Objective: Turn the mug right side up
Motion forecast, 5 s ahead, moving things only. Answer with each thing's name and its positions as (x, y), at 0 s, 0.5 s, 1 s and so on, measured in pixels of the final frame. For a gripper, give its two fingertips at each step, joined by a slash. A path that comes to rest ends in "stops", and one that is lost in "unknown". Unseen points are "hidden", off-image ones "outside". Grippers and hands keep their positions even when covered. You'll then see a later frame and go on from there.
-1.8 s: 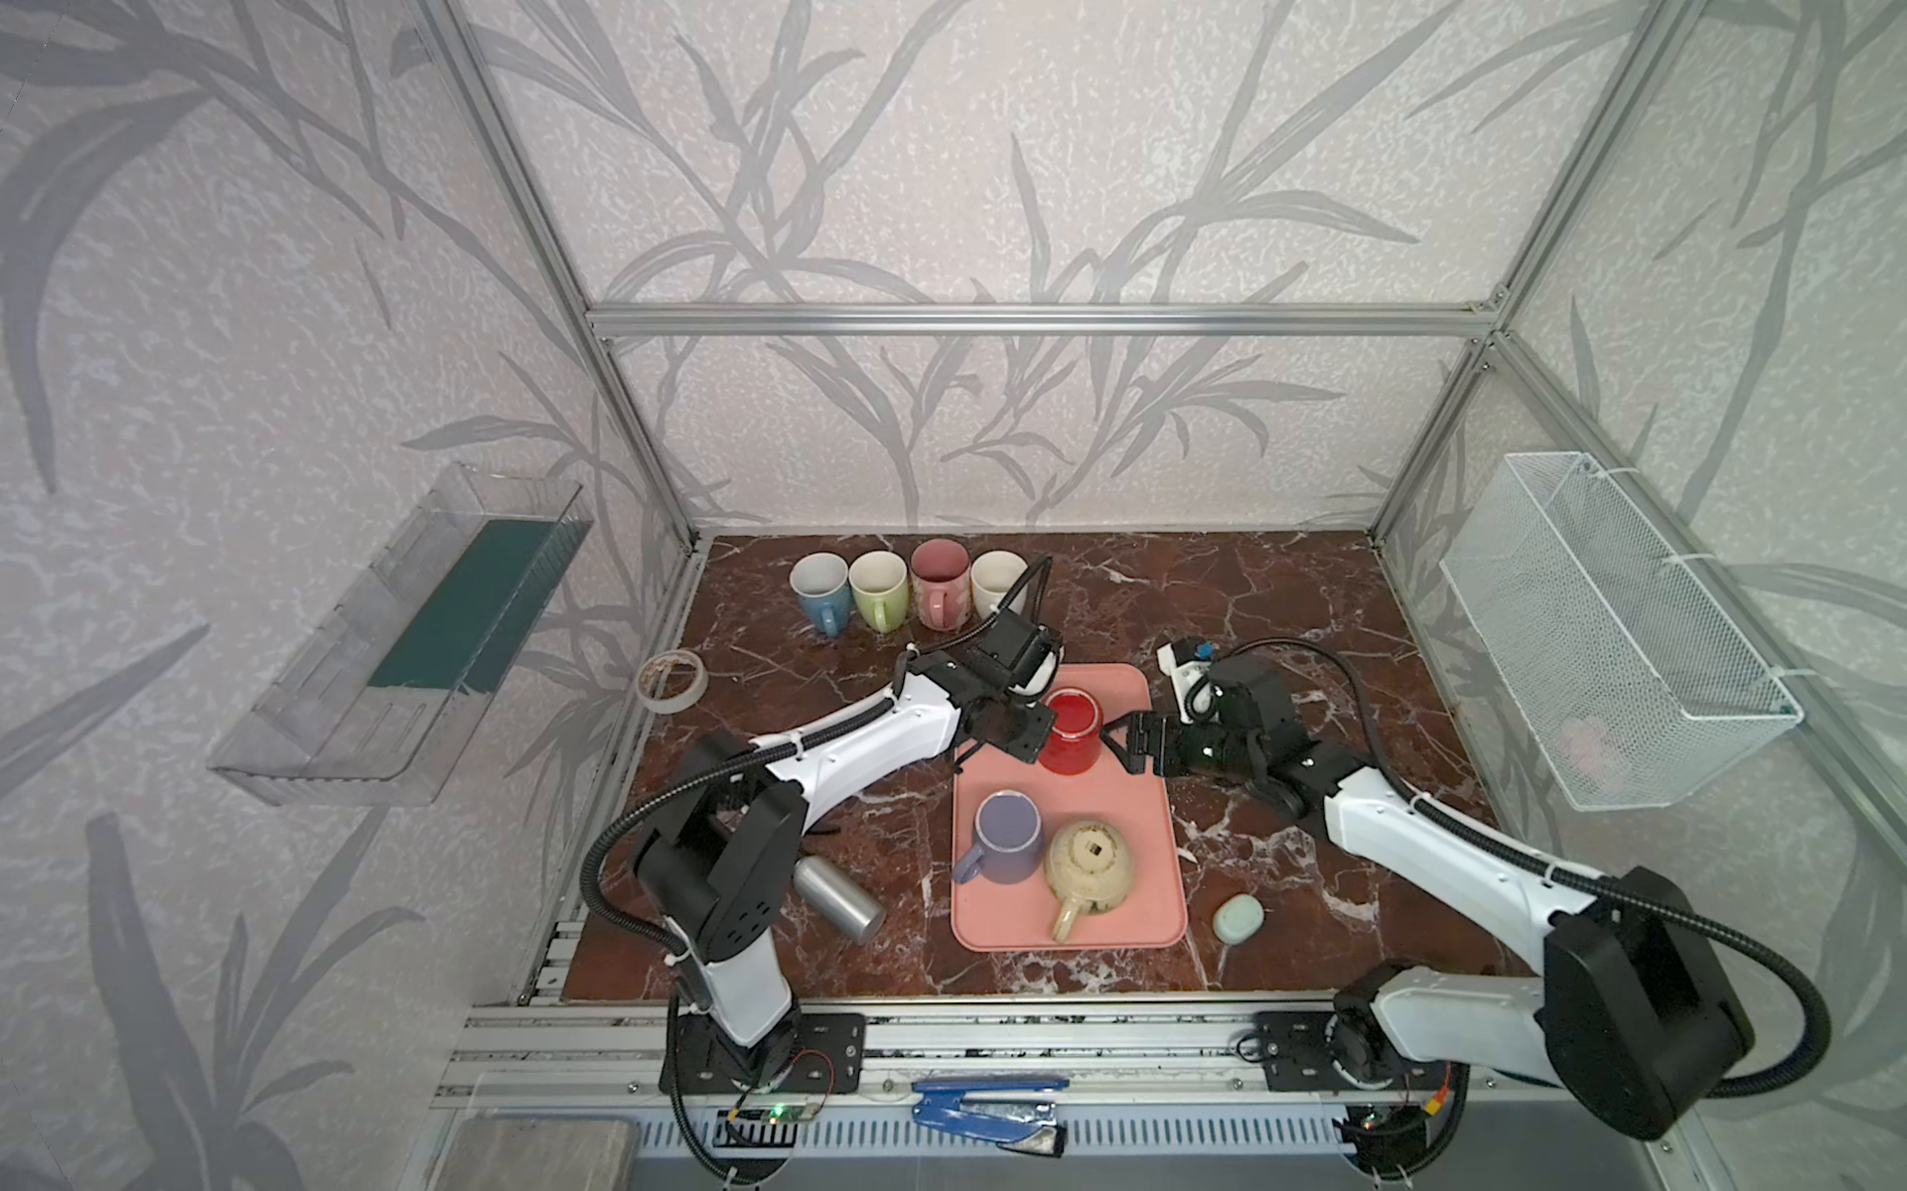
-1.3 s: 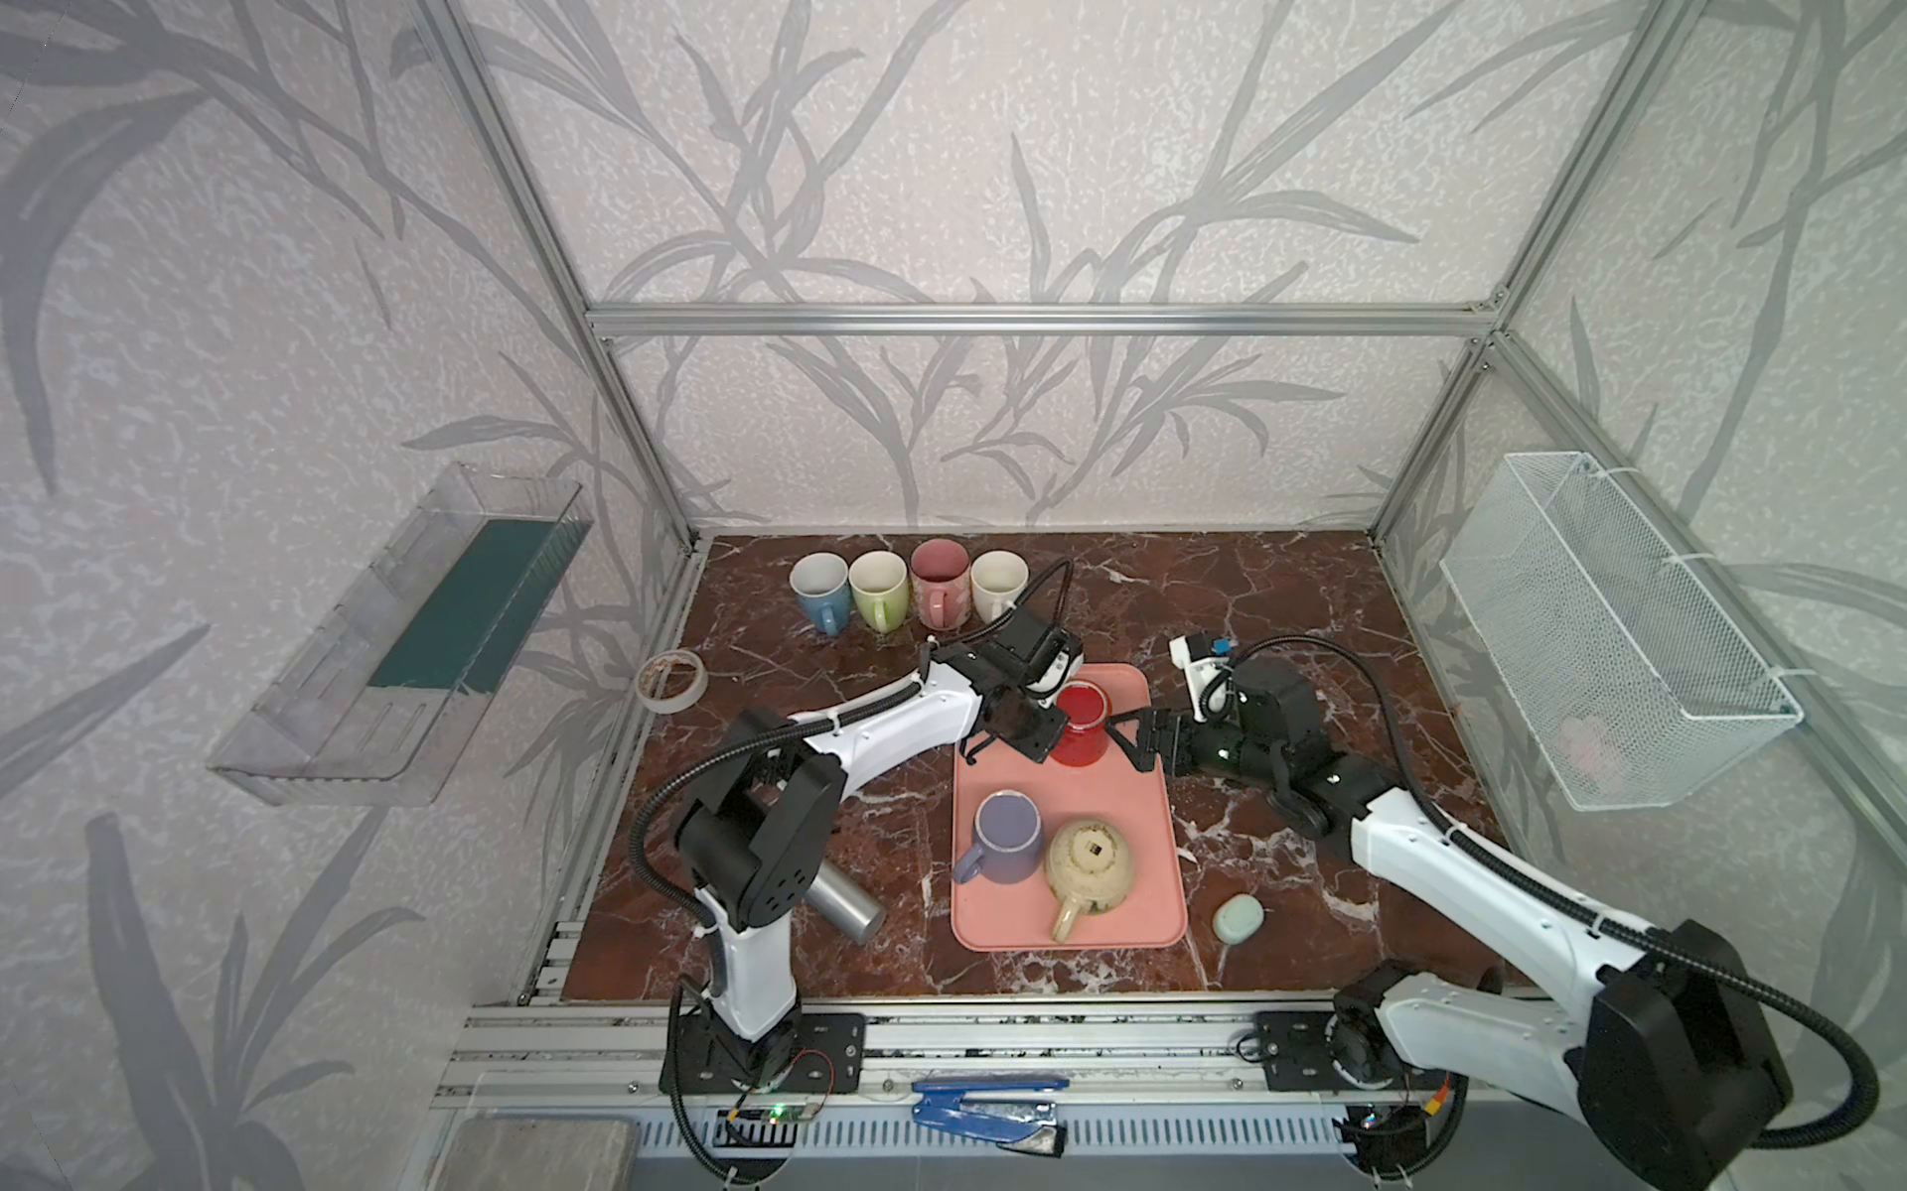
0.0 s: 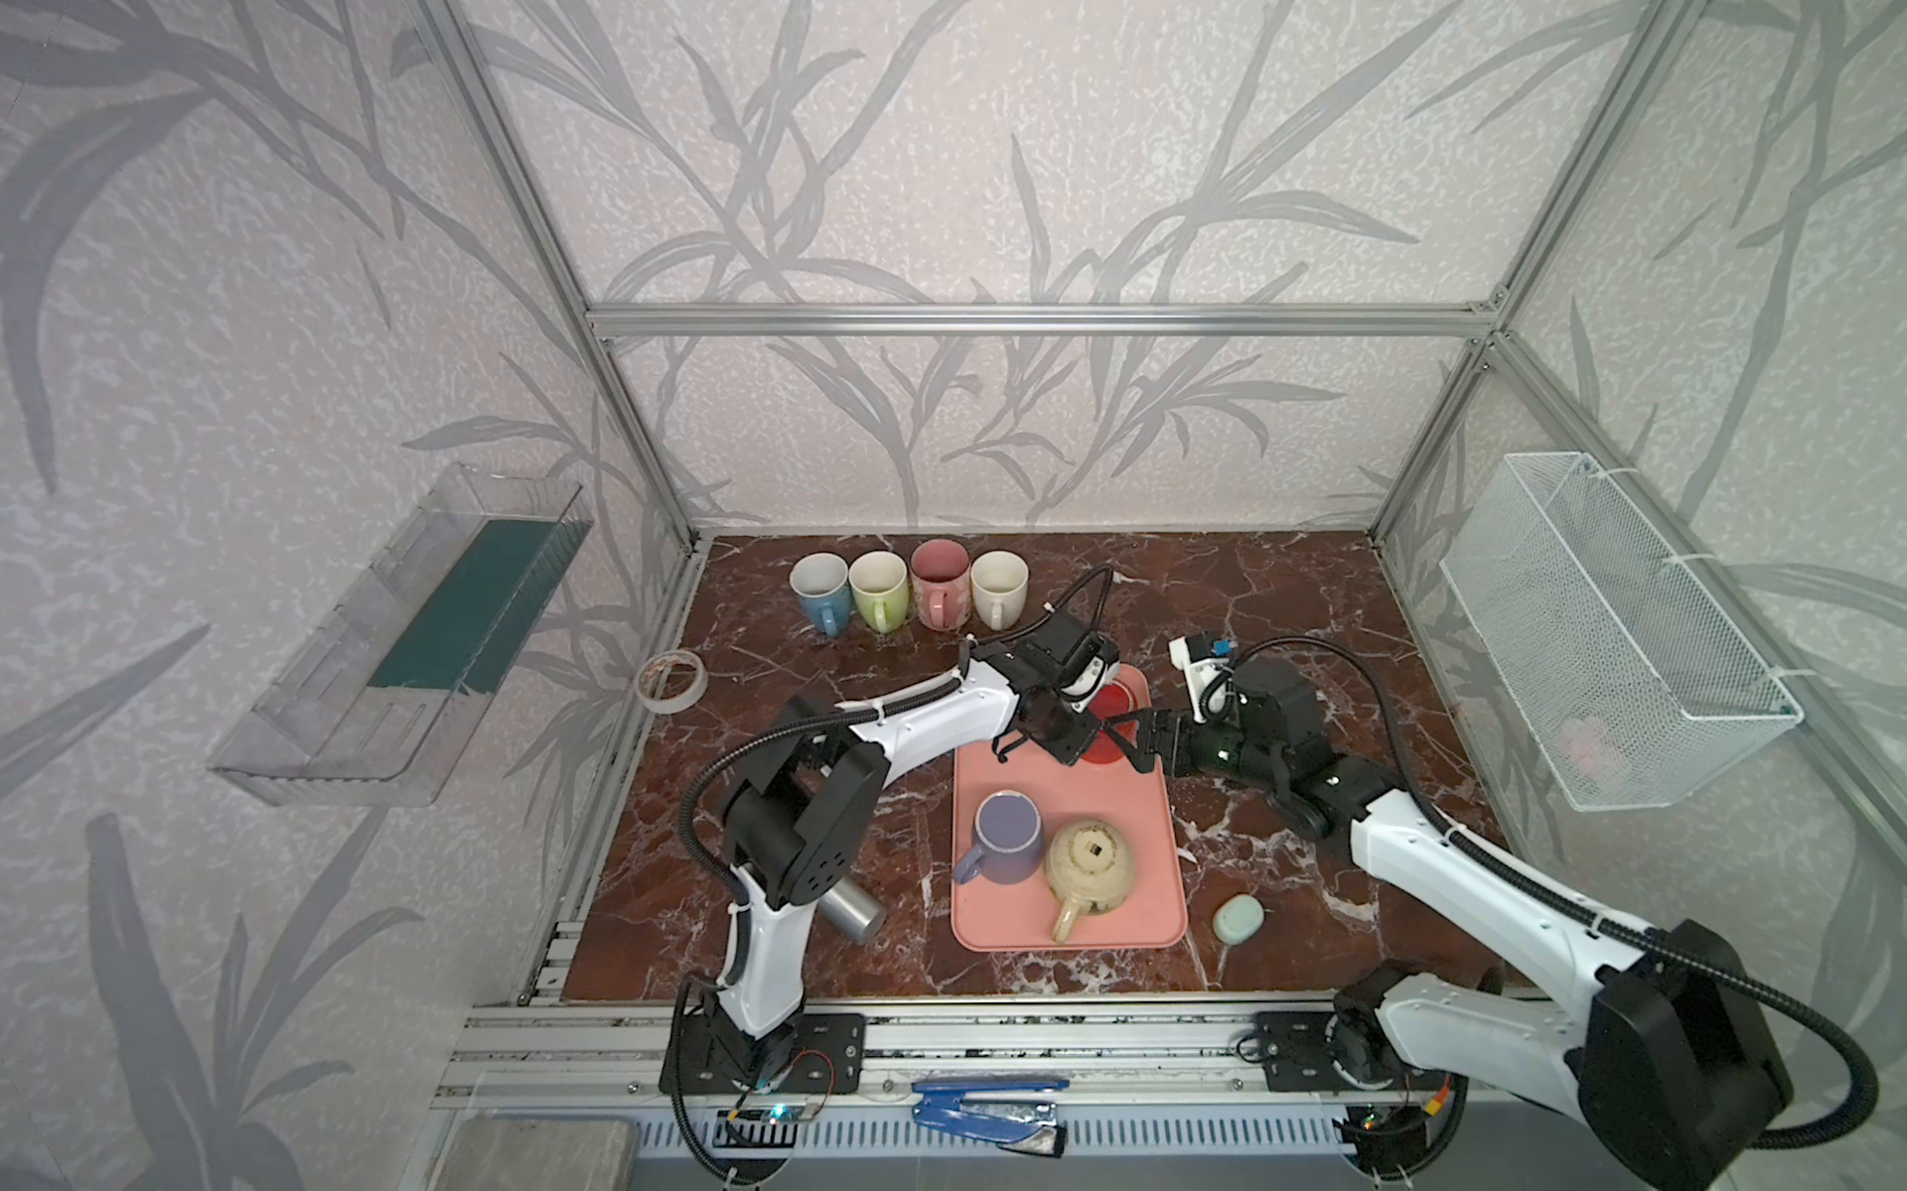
red mug: (1105, 724) (1109, 720) (1113, 715) (1113, 710) (1105, 705) (1089, 694) (1073, 667) (1064, 636) (1059, 608) stops
left gripper: (1070, 762)/(1093, 729) (1075, 760)/(1097, 729) (1081, 758)/(1100, 732) (1085, 754)/(1097, 737) (1078, 750)/(1087, 738) (1061, 750)/(1070, 737) (1034, 741)/(1046, 724) (1037, 700)/(1041, 685) (1042, 665)/(1039, 653) (1053, 657)/(1047, 646) (1059, 652)/(1053, 643)
right gripper: (1105, 721)/(1135, 768) (1105, 721)/(1135, 768) (1105, 721)/(1135, 768) (1107, 721)/(1136, 768) (1109, 721)/(1139, 770) (1107, 724)/(1141, 775) (1097, 727)/(1141, 783) (1090, 715)/(1135, 770) (1084, 701)/(1129, 754) (1082, 676)/(1124, 725) (1080, 653)/(1114, 693)

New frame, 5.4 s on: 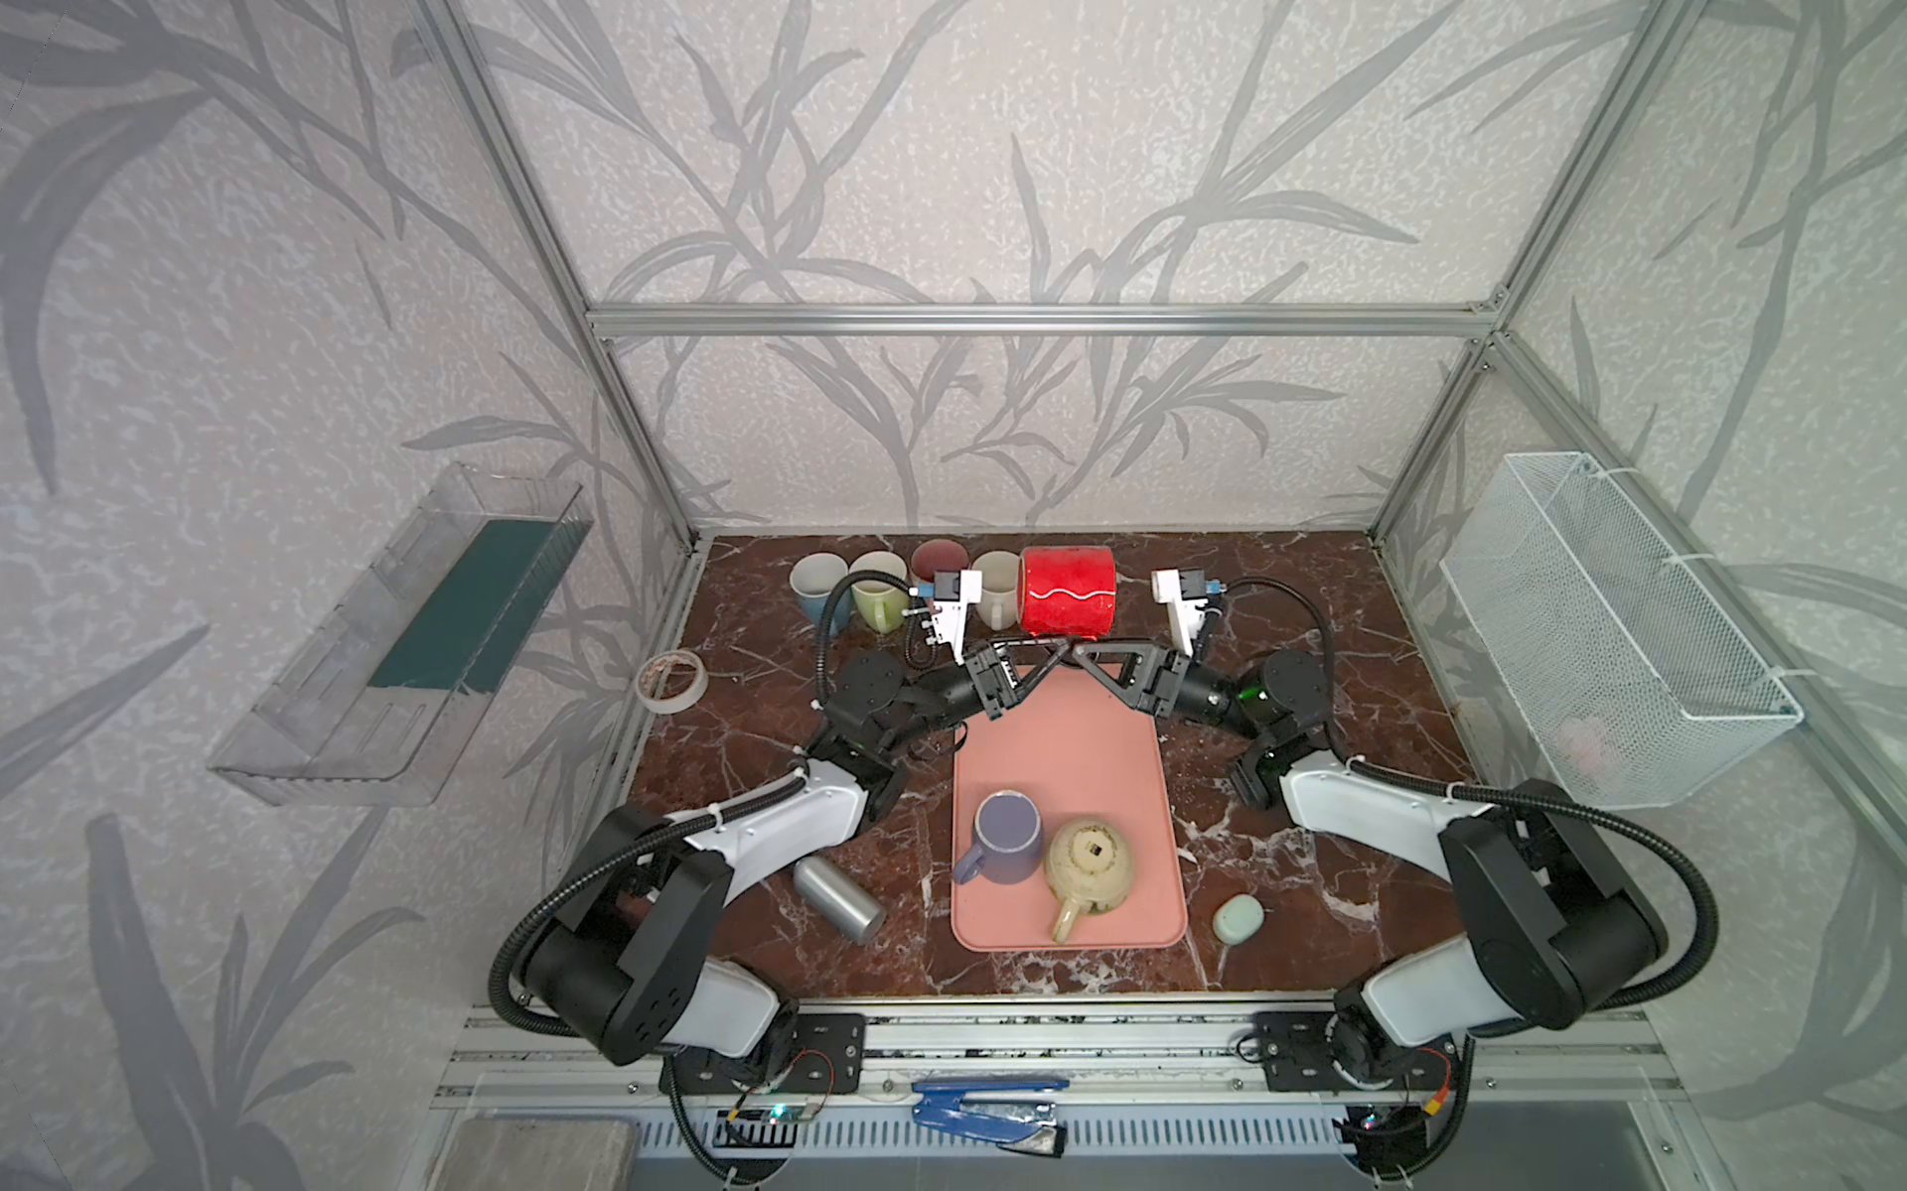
red mug: (1067, 593) (1067, 593) (1066, 594) (1067, 606) (1080, 626) (1100, 634) (1123, 634) (1121, 624) (1102, 609) (1083, 603) (1065, 595)
left gripper: (1064, 649)/(1058, 640) (1065, 649)/(1059, 640) (1067, 651)/(1062, 641) (1069, 668)/(1065, 651) (1061, 701)/(1063, 671) (1031, 735)/(1055, 688) (989, 738)/(1010, 682) (933, 790)/(942, 726) (905, 828)/(917, 759) stops
right gripper: (1073, 646)/(1100, 679) (1074, 642)/(1092, 665) (1076, 641)/(1086, 657) (1082, 653)/(1089, 665) (1097, 671)/(1103, 683) (1114, 682)/(1120, 694) (1135, 676)/(1141, 691) (1141, 662)/(1146, 677) (1118, 638)/(1121, 653) (1091, 625)/(1094, 640) (1067, 613)/(1070, 628)

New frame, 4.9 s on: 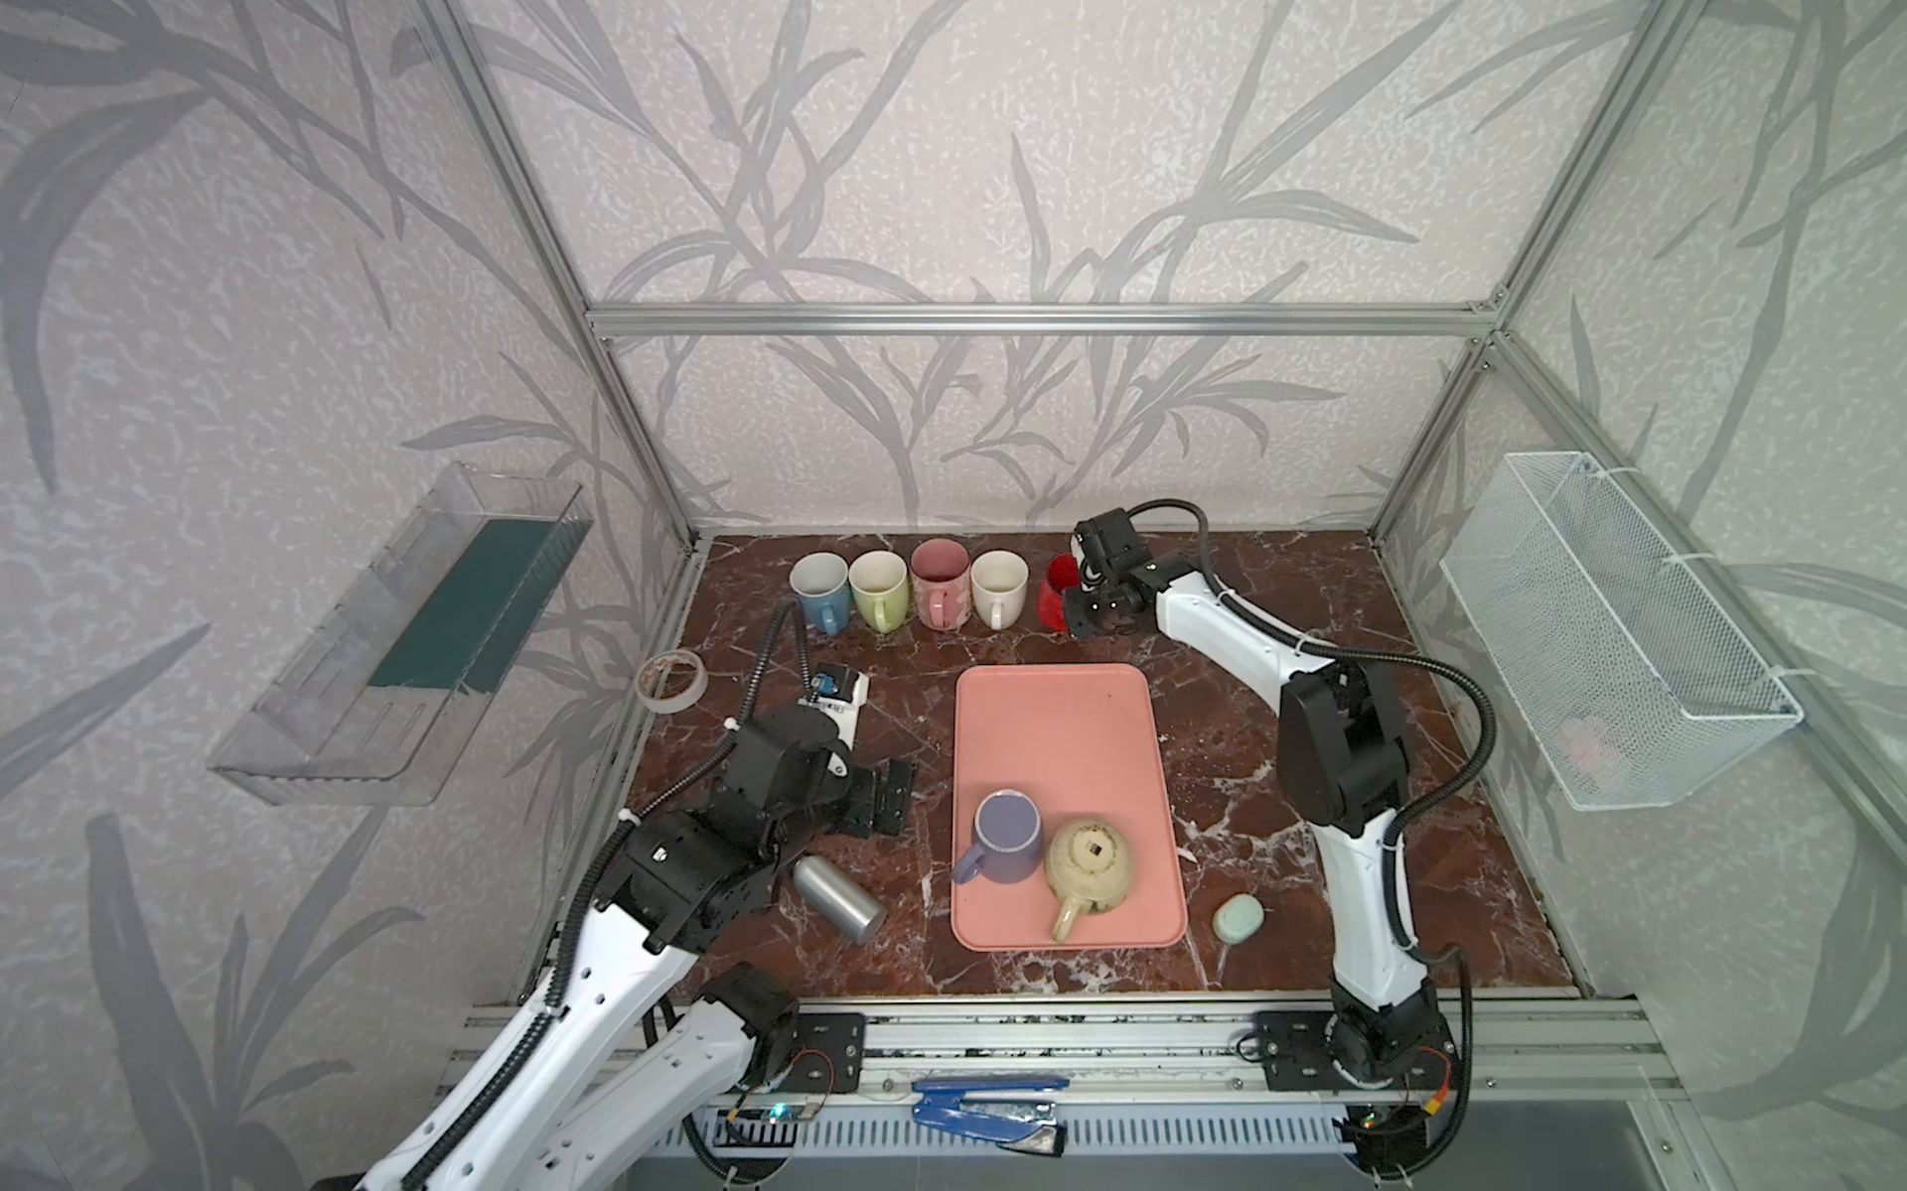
purple mug: (1004, 837) (1004, 837) (1004, 837) (1004, 837) (1004, 837) (1004, 837) (1004, 837) (1005, 835) (1010, 827) (1022, 808) (1022, 800)
left gripper: (900, 834)/(912, 762) (901, 835)/(913, 767) (904, 838)/(917, 770) (908, 840)/(923, 773) (912, 843)/(930, 777) (948, 877)/(971, 814) (965, 901)/(995, 846) (981, 894)/(1009, 849) (1001, 881)/(1021, 846) (1023, 856)/(1042, 837) (1025, 848)/(1037, 836)
right gripper: (1070, 613)/(1073, 628) (1062, 613)/(1065, 628) (1058, 612)/(1063, 629) (1052, 608)/(1060, 630) (1046, 604)/(1058, 631) (1081, 637)/(1095, 678) (1115, 707)/(1138, 756) (1117, 737)/(1147, 792) stops

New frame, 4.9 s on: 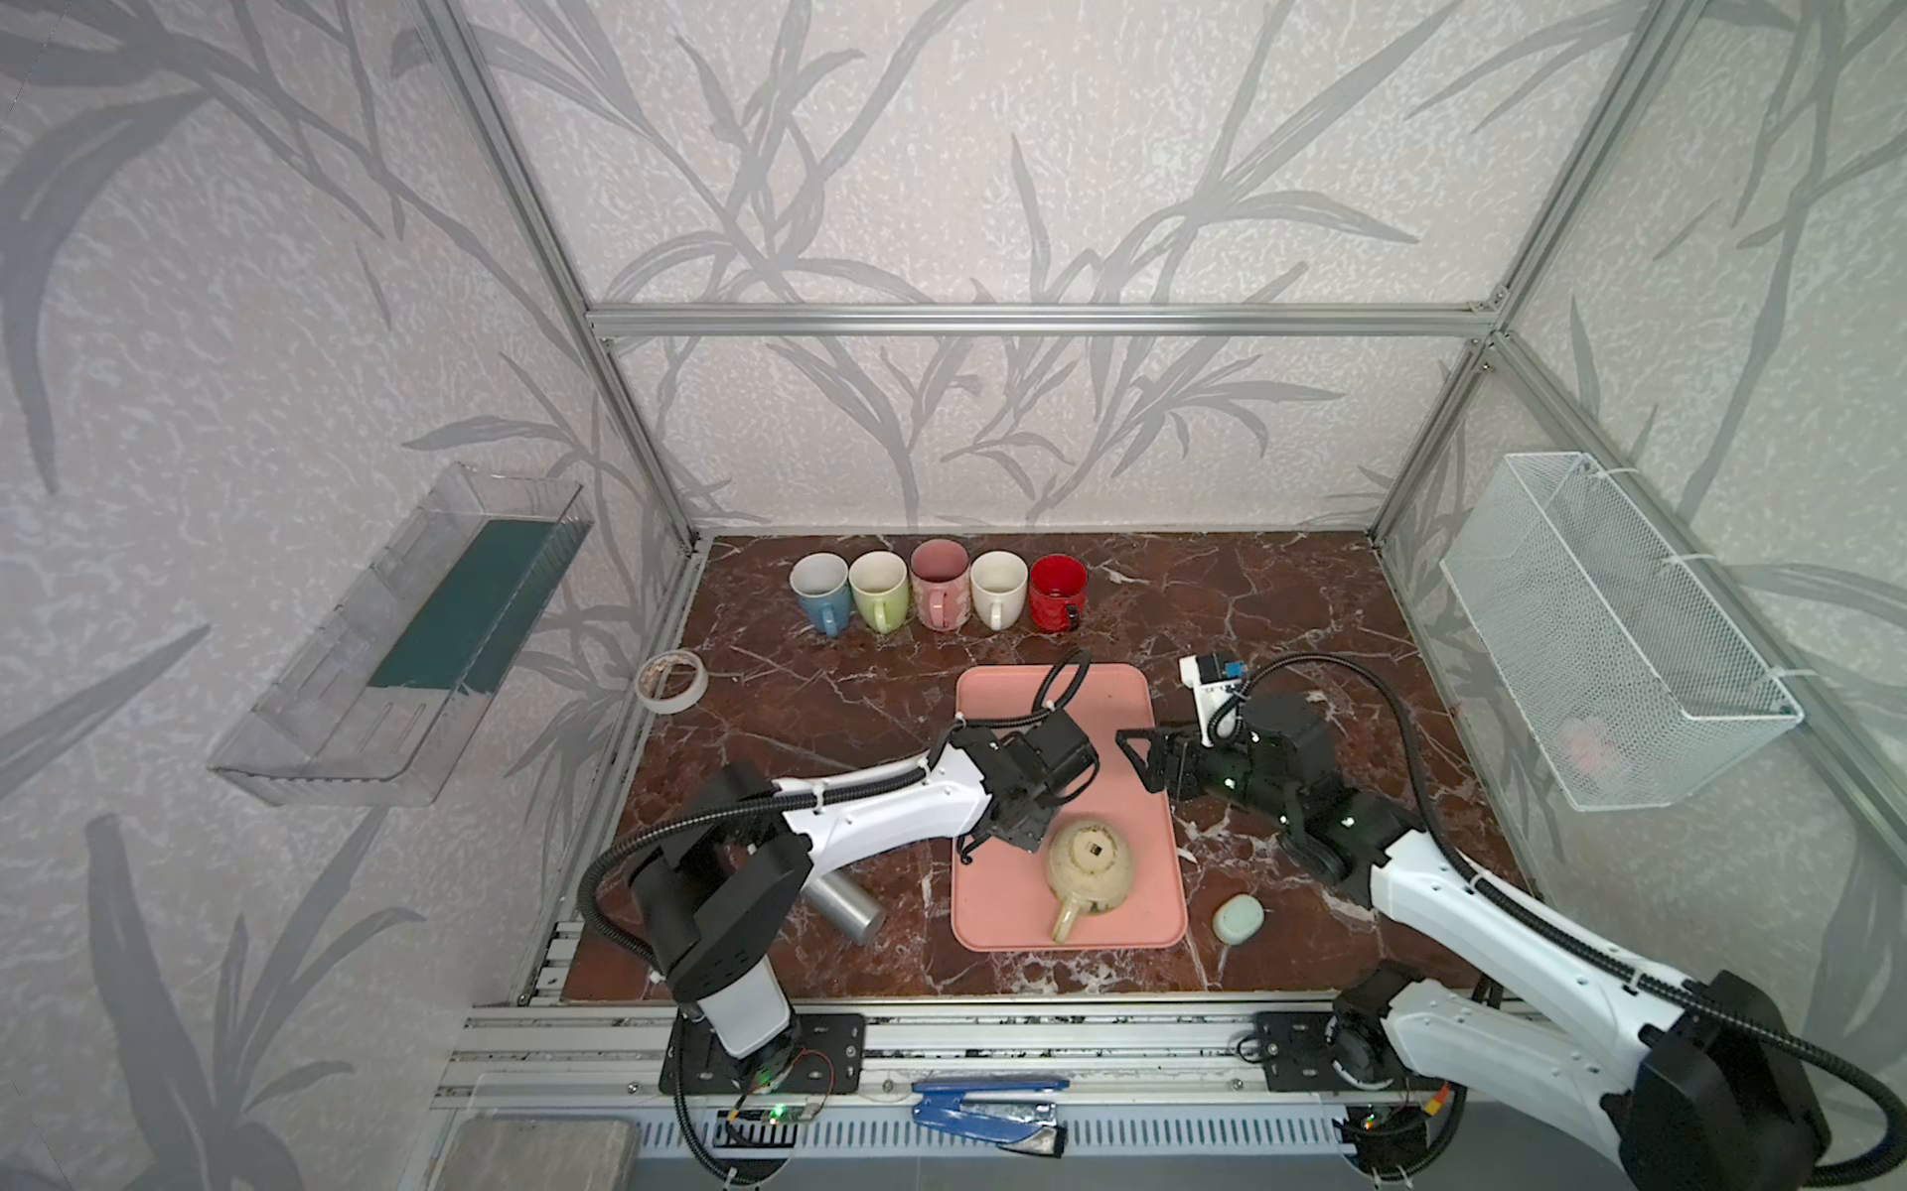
purple mug: (1022, 801) (1022, 798) (1022, 774) (1017, 705) (1034, 668) (1071, 645) (1092, 621) (1098, 614) stops
left gripper: (1025, 849)/(1037, 837) (1025, 846)/(1037, 834) (1019, 837)/(1031, 825) (999, 775)/(1004, 755) (1013, 733)/(1014, 716) (1058, 698)/(1053, 685) (1083, 674)/(1077, 662) (1090, 668)/(1083, 656) stops
right gripper: (1114, 732)/(1150, 792) (1114, 732)/(1150, 792) (1111, 735)/(1147, 792) (1109, 740)/(1147, 794) (1102, 726)/(1144, 782) (1102, 714)/(1144, 768) (1100, 698)/(1141, 751) (1102, 677)/(1136, 723) (1101, 662)/(1127, 699) (1100, 649)/(1117, 676) (1097, 647)/(1108, 664)

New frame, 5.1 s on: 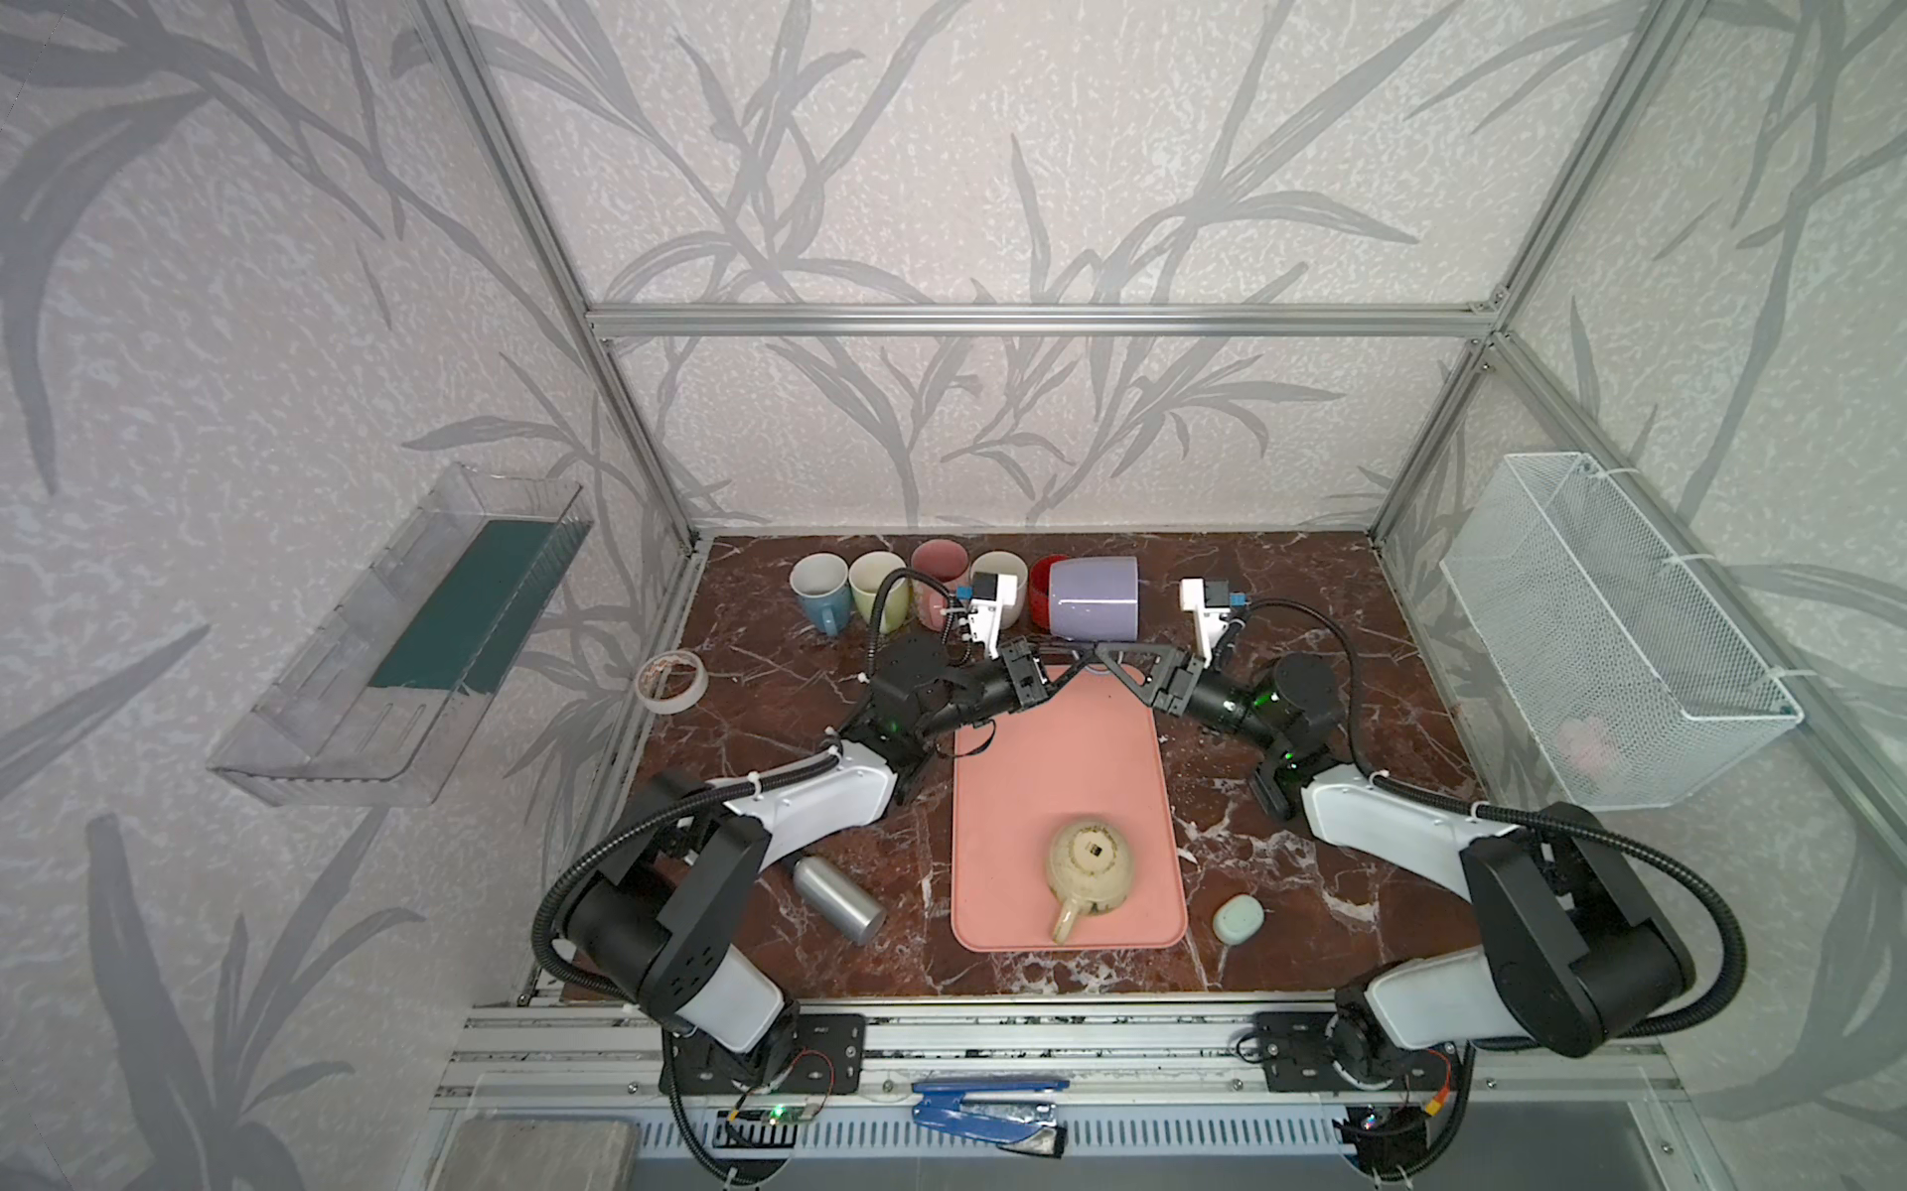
purple mug: (1093, 601) (1091, 604) (1100, 616) (1121, 635) (1131, 623) (1141, 607) (1146, 595) (1137, 591) (1125, 587) stops
left gripper: (1088, 658)/(1082, 646) (1085, 664)/(1082, 646) (1055, 688)/(1062, 658) (1005, 727)/(1027, 676) (967, 764)/(987, 706) (932, 801)/(947, 737) (906, 829)/(918, 760) stops
right gripper: (1097, 646)/(1105, 661) (1097, 649)/(1102, 661) (1105, 660)/(1111, 672) (1124, 677)/(1130, 689) (1136, 662)/(1141, 675) (1148, 643)/(1152, 657) (1152, 625)/(1156, 640) (1136, 614)/(1142, 629) (1122, 607)/(1128, 622) stops

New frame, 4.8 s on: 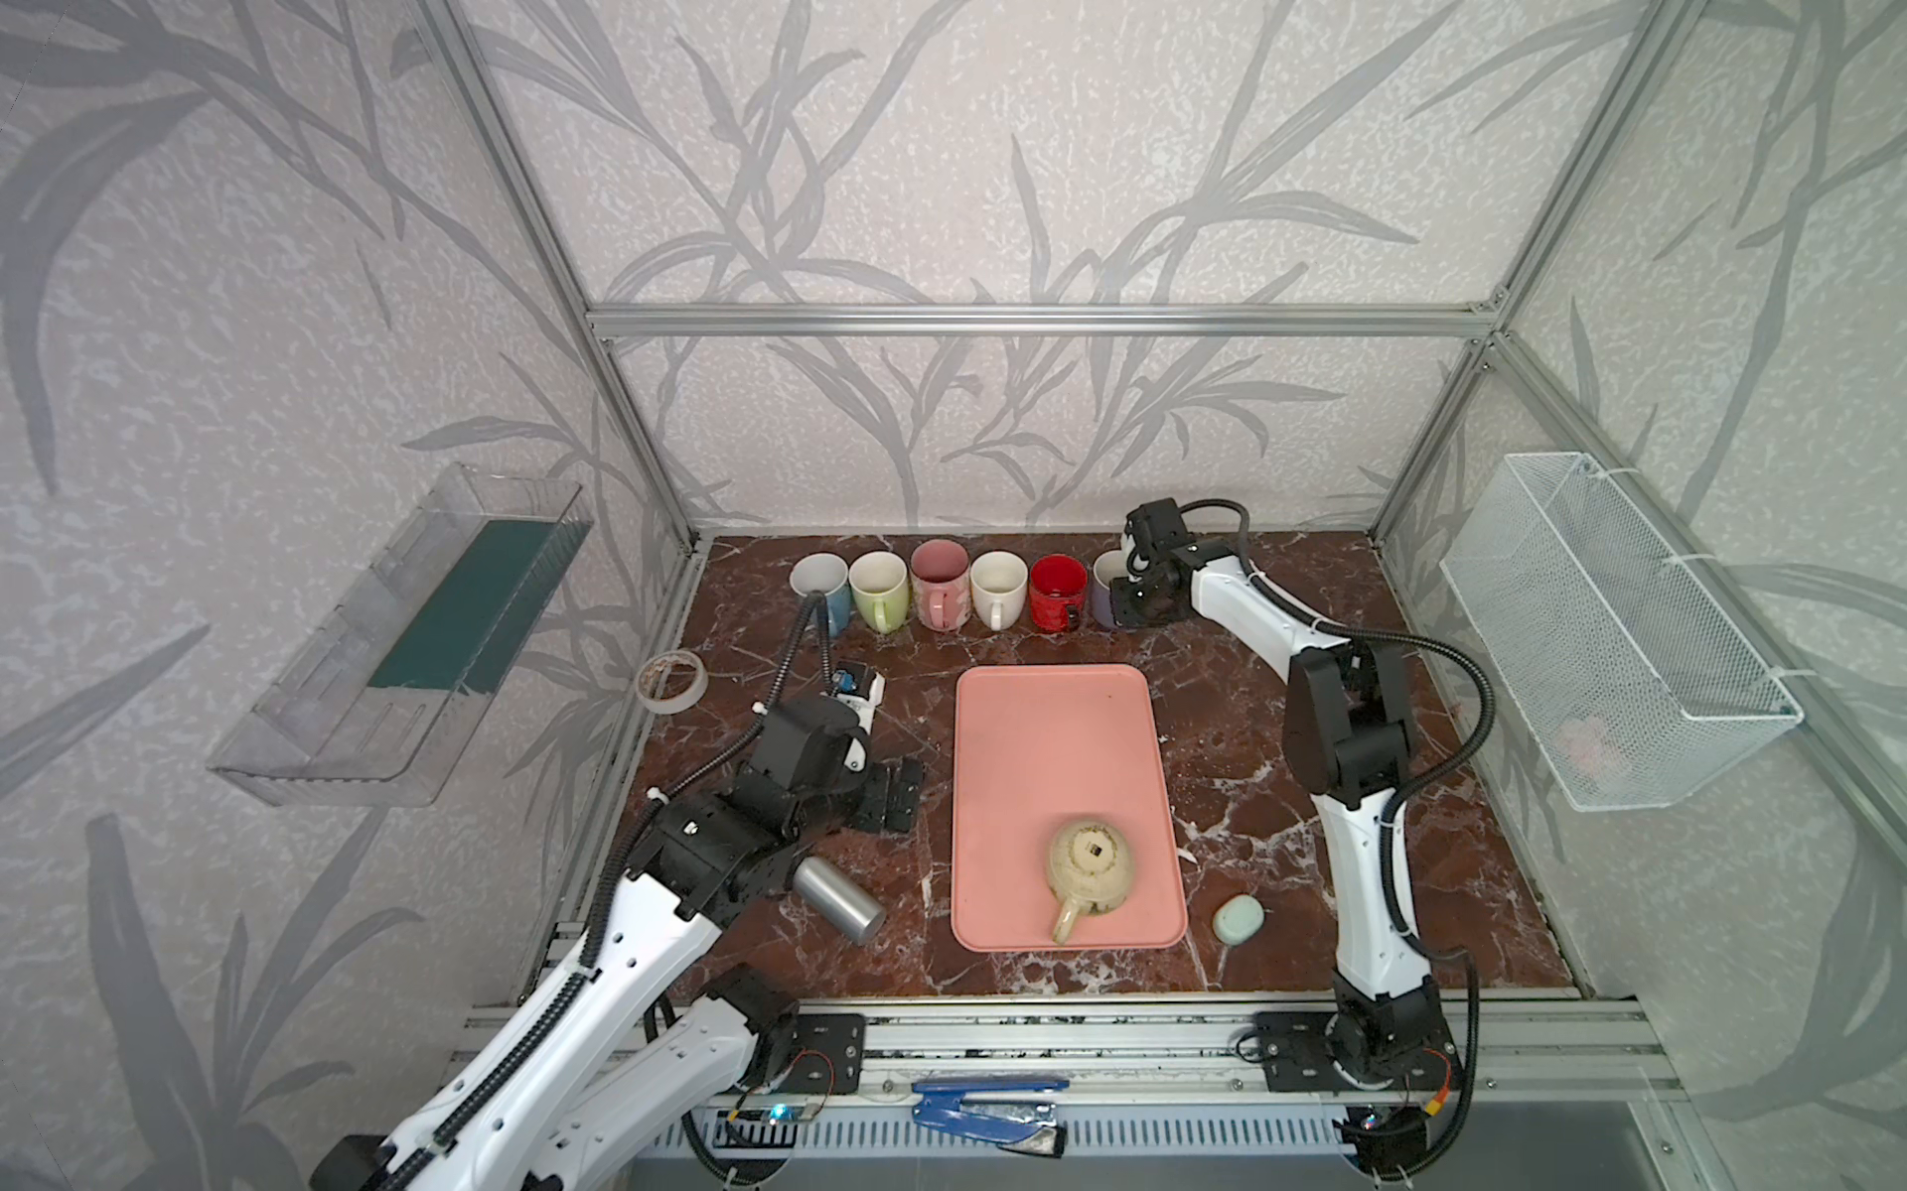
beige teapot: (1088, 869) (1088, 869) (1088, 869) (1088, 869) (1088, 869) (1088, 869) (1088, 869) (1088, 869) (1082, 855) (1069, 826) (1052, 795)
right gripper: (1114, 607)/(1120, 622) (1111, 601)/(1119, 626) (1112, 598)/(1122, 632) (1131, 608)/(1143, 651) (1140, 682)/(1161, 729) (1144, 774)/(1172, 824) (1135, 832)/(1169, 882) (1123, 881)/(1162, 932) (1106, 876)/(1139, 927) (1094, 846)/(1125, 896) (1088, 789)/(1111, 840)

